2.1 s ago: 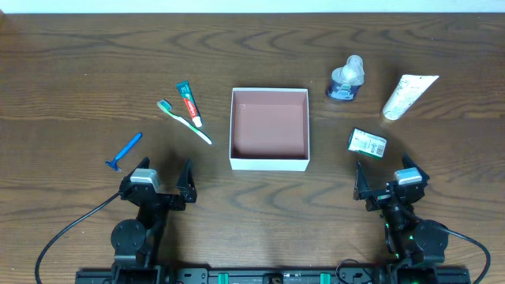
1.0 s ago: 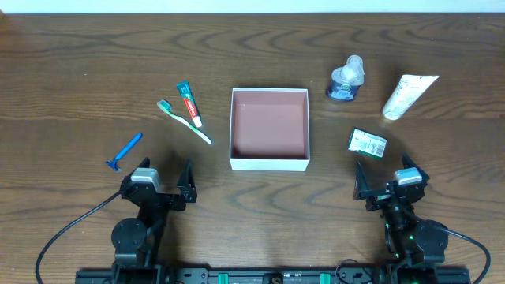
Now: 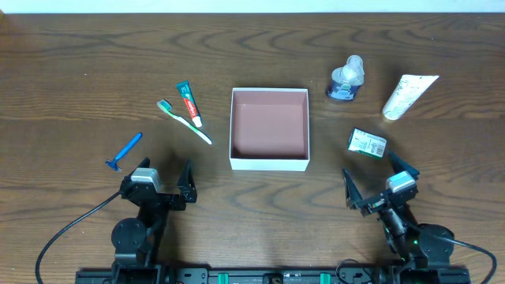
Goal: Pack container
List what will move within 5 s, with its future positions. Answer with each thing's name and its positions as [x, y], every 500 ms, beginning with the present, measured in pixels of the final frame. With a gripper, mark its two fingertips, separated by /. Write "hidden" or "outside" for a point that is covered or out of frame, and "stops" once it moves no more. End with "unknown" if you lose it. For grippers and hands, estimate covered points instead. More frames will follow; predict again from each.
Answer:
white lotion tube: [407, 95] [407, 95] [407, 95] [407, 95] [407, 96] [407, 96] [404, 93] [397, 84] [369, 76] [279, 75] [267, 84]
robot's right gripper: [345, 169]/[386, 151] [364, 117]/[411, 95] [365, 83]/[406, 81] [407, 64]/[439, 90] [414, 67]/[437, 94] [415, 73]/[425, 85] [420, 79]/[420, 79] [433, 78]/[433, 78] [376, 54]/[376, 54] [282, 63]/[282, 63] [274, 71]/[274, 71]

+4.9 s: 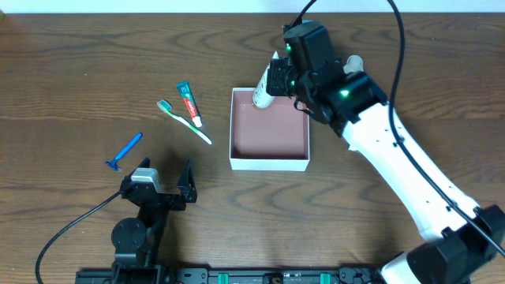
white lotion tube: [268, 82] [264, 91] [257, 92] [250, 94] [244, 94] stops
robot's right gripper: [275, 68]/[275, 68] [268, 74]/[268, 74] [261, 75]/[261, 75] [255, 79]/[255, 79] [228, 75]/[257, 78] [229, 81]/[256, 84] [235, 84]/[251, 87] [233, 82]/[248, 87] [231, 82]/[244, 88] [227, 74]/[253, 83] [279, 51]/[316, 56]

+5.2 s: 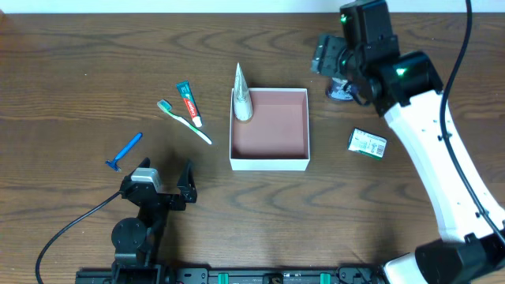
blue soap pump bottle: [346, 80] [346, 80] [346, 80] [346, 81] [346, 85] [336, 84] [310, 77] [291, 81] [274, 88] [272, 92] [270, 95]
robot's right gripper: [319, 49]/[354, 56] [337, 51]/[374, 50] [335, 63]/[368, 61] [337, 67]/[358, 65] [346, 65]/[352, 65] [349, 61]/[356, 61] [319, 42]/[326, 40] [272, 58]/[278, 55] [268, 66]/[274, 63] [265, 70]/[271, 67] [262, 73]/[268, 70]

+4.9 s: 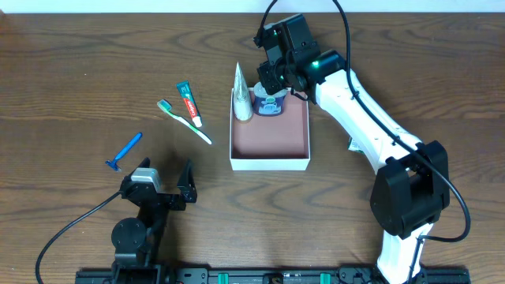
blue soap pump bottle: [270, 95] [269, 95] [269, 97] [271, 105] stops
robot's right gripper: [262, 73]/[268, 70] [261, 73]/[267, 70] [255, 76]/[267, 70] [253, 76]/[267, 68] [269, 68]/[276, 65] [299, 95]/[299, 95] [288, 114]/[288, 114] [283, 112]/[283, 112] [282, 111]/[282, 111] [283, 110]/[283, 110] [319, 92]/[338, 94]

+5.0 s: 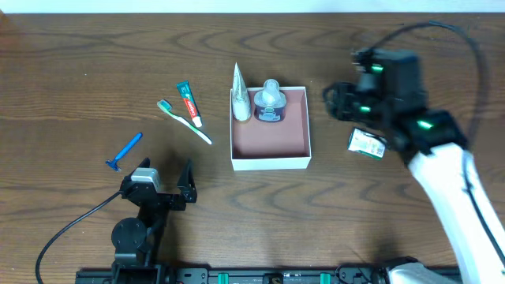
green and white soap box: [367, 144] [367, 144] [367, 144] [367, 144] [367, 144] [369, 144] [379, 143] [384, 139] [384, 141] stops
robot's right gripper: [325, 92]/[346, 95] [366, 123]/[401, 135] [356, 134]/[392, 146] [349, 140]/[385, 149] [349, 135]/[384, 144] [357, 136]/[381, 142] [357, 138]/[378, 143] [354, 121]/[387, 115] [362, 142]/[399, 145] [356, 143]/[389, 158] [361, 142]/[394, 154]

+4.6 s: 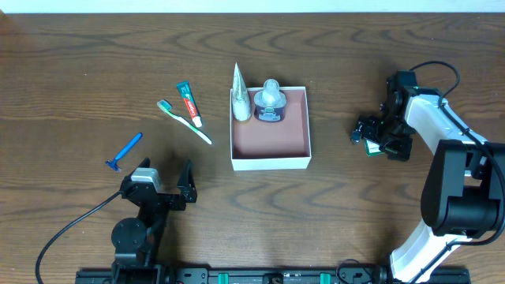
green and white soap box: [383, 143] [380, 143] [380, 144] [379, 143] [363, 128] [326, 96] [305, 95] [299, 96] [297, 96] [293, 108] [283, 119]
robot's right gripper: [356, 143]/[389, 157] [361, 140]/[394, 153] [367, 135]/[395, 146] [376, 135]/[391, 142] [351, 121]/[364, 127] [318, 86]/[326, 85] [291, 93]/[300, 92] [293, 91]/[304, 91] [287, 92]/[299, 92] [284, 90]/[303, 91] [288, 88]/[307, 89]

